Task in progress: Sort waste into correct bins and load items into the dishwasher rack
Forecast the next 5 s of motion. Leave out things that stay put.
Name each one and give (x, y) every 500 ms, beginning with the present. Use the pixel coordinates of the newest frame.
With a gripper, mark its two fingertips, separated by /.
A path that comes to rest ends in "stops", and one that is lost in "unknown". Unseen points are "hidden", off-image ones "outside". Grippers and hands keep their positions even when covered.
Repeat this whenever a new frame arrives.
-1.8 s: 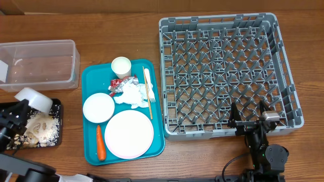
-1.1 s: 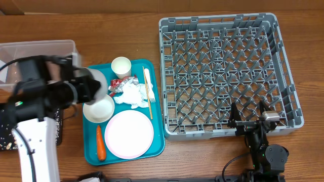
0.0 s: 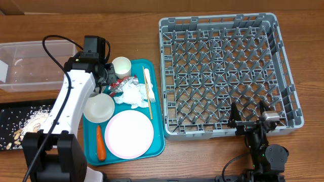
robot's left gripper: (104, 79)/(105, 79) (100, 79)/(109, 78) (92, 83)/(112, 78) (74, 106)/(103, 93) (82, 132)/(106, 115) (81, 135)/(101, 117) (83, 136)/(105, 120) (84, 137)/(106, 123) (86, 139)/(109, 125) (80, 141)/(100, 125) (89, 147)/(109, 131)

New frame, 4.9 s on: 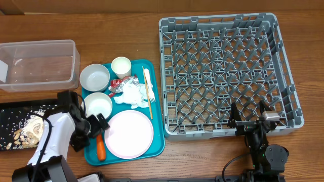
robot's left gripper: (87, 144)/(107, 129) (87, 145)/(107, 130) (87, 145)/(106, 131) (93, 134)/(115, 123) (78, 124)/(100, 106) (69, 124)/(86, 101) (72, 126)/(89, 103) (73, 127)/(90, 104) (73, 127)/(90, 104) (71, 127)/(89, 104) (63, 131)/(81, 106)
robot's right gripper: (234, 103)/(260, 101) (234, 103)/(260, 101) (234, 103)/(260, 101) (234, 103)/(260, 101) (234, 103)/(260, 101) (223, 109)/(248, 97) (203, 176)/(212, 148) (212, 139)/(229, 111) (216, 148)/(231, 116) (239, 112)/(262, 84) (215, 78)/(229, 64)

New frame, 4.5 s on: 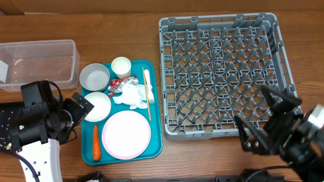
pink plate: (126, 135) (126, 135) (126, 135) (126, 135) (126, 135) (126, 135) (126, 135) (126, 135) (121, 136) (121, 136) (127, 128)
robot's left gripper: (71, 127)/(89, 104) (63, 131)/(81, 106) (62, 132)/(80, 108) (46, 143)/(62, 116) (44, 144)/(59, 117) stops
robot's right gripper: (239, 112)/(262, 84) (215, 78)/(229, 64) (168, 86)/(190, 82) (143, 109)/(168, 102) (135, 117)/(156, 104) (132, 127)/(151, 114) (133, 130)/(149, 118) (136, 129)/(146, 121) (142, 126)/(144, 124) (142, 124)/(143, 124) (147, 112)/(147, 112)

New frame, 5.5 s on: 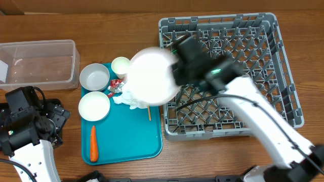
pink plate: (154, 76) (224, 42) (254, 23) (220, 31) (209, 32) (203, 33) (203, 36) (207, 39) (201, 42) stops
robot's right gripper: (184, 69)/(184, 69) (268, 33)/(268, 34) (277, 34)/(277, 34) (240, 36)/(240, 36) (234, 36)/(234, 36) (224, 37)/(225, 37) (229, 39)/(230, 39) (221, 41)/(224, 41) (188, 43)/(215, 43) (192, 25)/(222, 29) (235, 29)/(238, 31)

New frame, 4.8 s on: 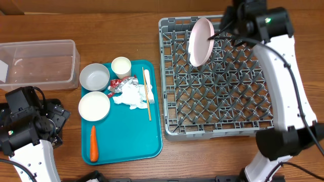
robot's right gripper: (233, 23)/(239, 26) (220, 36)/(223, 37) (207, 37)/(209, 38) (206, 29)/(215, 32) (159, 54)/(184, 52) (140, 83)/(163, 75) (128, 99)/(148, 87) (133, 101)/(150, 94) (134, 107)/(151, 104) (127, 111)/(149, 108) (128, 76)/(154, 73)

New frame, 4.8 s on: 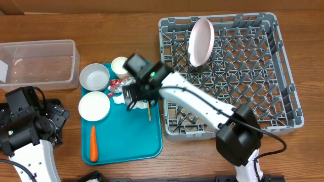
orange carrot: (94, 144) (94, 144) (94, 144) (94, 144) (94, 144) (94, 144) (94, 144) (95, 144) (99, 143) (101, 145) (90, 137)
robot's left gripper: (44, 145)/(59, 117) (43, 145)/(59, 117) (43, 145)/(59, 117) (60, 139)/(73, 111) (82, 137)/(105, 119) (73, 131)/(94, 113) (83, 147)/(104, 130) (90, 148)/(110, 132) (98, 145)/(105, 139) (101, 147)/(104, 145) (96, 137)/(99, 134)
robot's right gripper: (128, 97)/(152, 94) (153, 51)/(180, 52) (190, 43)/(216, 50) (200, 40)/(227, 47) stops

